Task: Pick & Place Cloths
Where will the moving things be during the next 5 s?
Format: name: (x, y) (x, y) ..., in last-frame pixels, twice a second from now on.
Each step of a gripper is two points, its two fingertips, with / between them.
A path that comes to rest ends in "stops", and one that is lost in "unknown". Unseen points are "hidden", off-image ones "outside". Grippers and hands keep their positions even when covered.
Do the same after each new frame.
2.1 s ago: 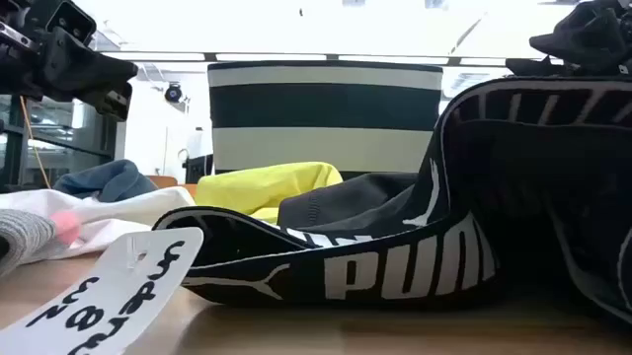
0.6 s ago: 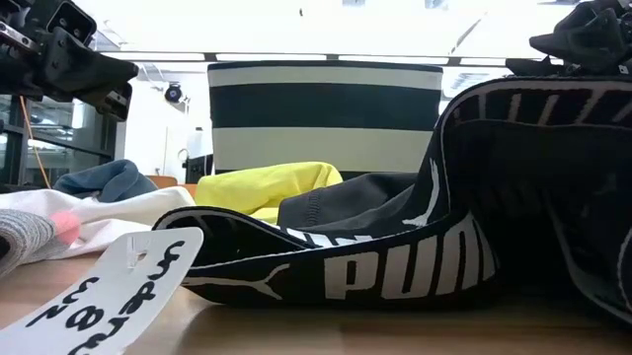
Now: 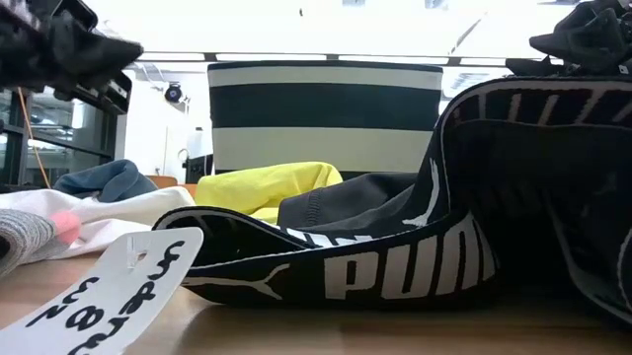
robot's left gripper: (136, 53)/(136, 53) outside outside outside (295, 17)/(289, 5) (293, 108)/(289, 105) (299, 146)/(289, 159) (299, 186)/(295, 192) (291, 216)/(297, 214) (290, 231)/(299, 242) (287, 245)/(290, 251)

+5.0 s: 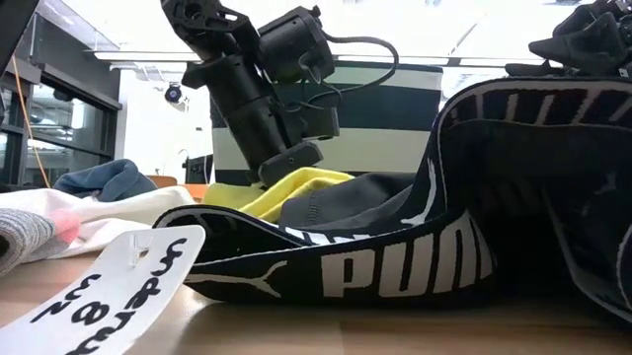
yellow cloth: (282, 201) (278, 202) (286, 156) (317, 68) (332, 4) (330, 14) (322, 42) (311, 75) (310, 94) hidden hidden
robot's left gripper: (287, 245)/(290, 251) (289, 220)/(290, 221) (299, 112)/(299, 110) outside outside outside outside (308, 39)/(309, 37) (315, 80)/(317, 77) (321, 109)/(323, 106) (310, 134)/(317, 126)

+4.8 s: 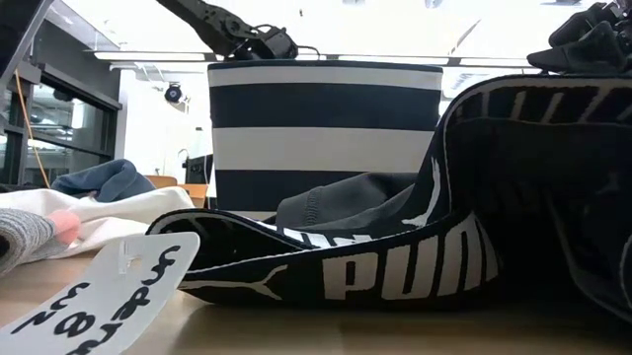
robot's left gripper: (312, 130)/(316, 126) (309, 135)/(322, 122) (314, 95)/(323, 84) (296, 38)/(298, 26) (251, 21)/(240, 5) (215, 13)/outside (171, 28)/outside (152, 72)/(129, 46) (132, 127)/(101, 106) (100, 155)/(50, 148) (116, 168)/(74, 173)

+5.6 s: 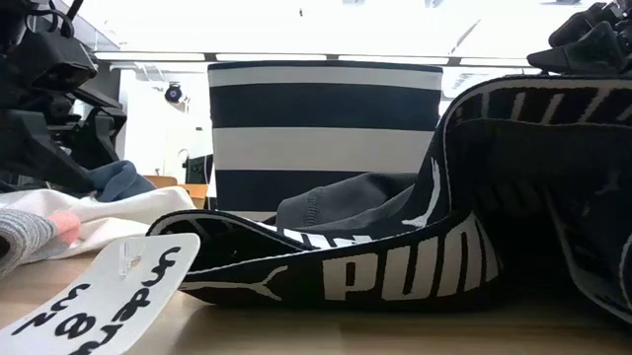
blue socks: (111, 189) (116, 188) (122, 181) (138, 145) (154, 108) (151, 77) (145, 68) (138, 82) (145, 105) (157, 128) (157, 147)
robot's left gripper: (125, 169)/(94, 175) (111, 172)/(110, 172) (123, 151)/(122, 151) (152, 90)/(152, 90) (160, 19)/(160, 19) outside (144, 0)/(144, 0) (140, 22)/(140, 22) (158, 52)/(158, 52) (167, 82)/(167, 82) (166, 105)/(166, 105)

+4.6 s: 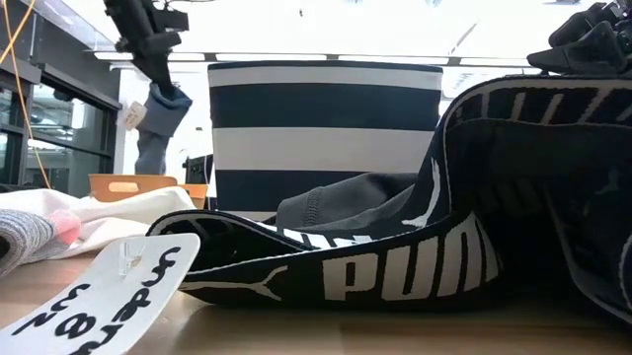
blue socks: (159, 133) (156, 150) (155, 177) hidden hidden hidden hidden hidden hidden hidden hidden
robot's left gripper: (169, 89)/(169, 89) (164, 113)/(164, 113) (159, 153)/(159, 153) (168, 176)/(168, 176) (172, 193)/(172, 193) (169, 195)/(173, 195) (168, 178)/(180, 178) (173, 147)/(184, 142) (189, 90)/(188, 80) (177, 59)/(160, 41) (144, 47)/(112, 21)

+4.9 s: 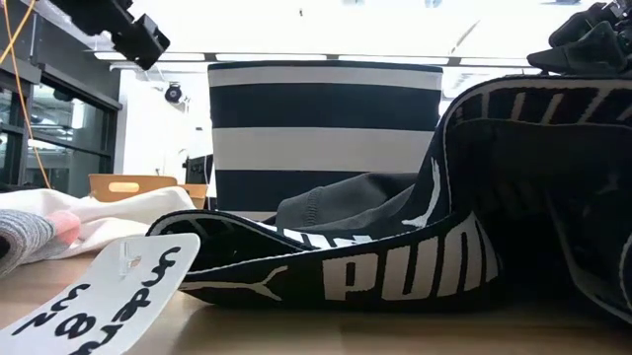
grey and pink socks: (28, 237) (28, 237) (28, 237) (28, 237) (28, 237) (28, 237) (28, 240) (25, 242) (22, 244) (16, 246) (6, 183)
robot's left gripper: (155, 48)/(127, 25) (111, 30)/outside (2, 14)/outside outside outside outside outside outside outside outside outside

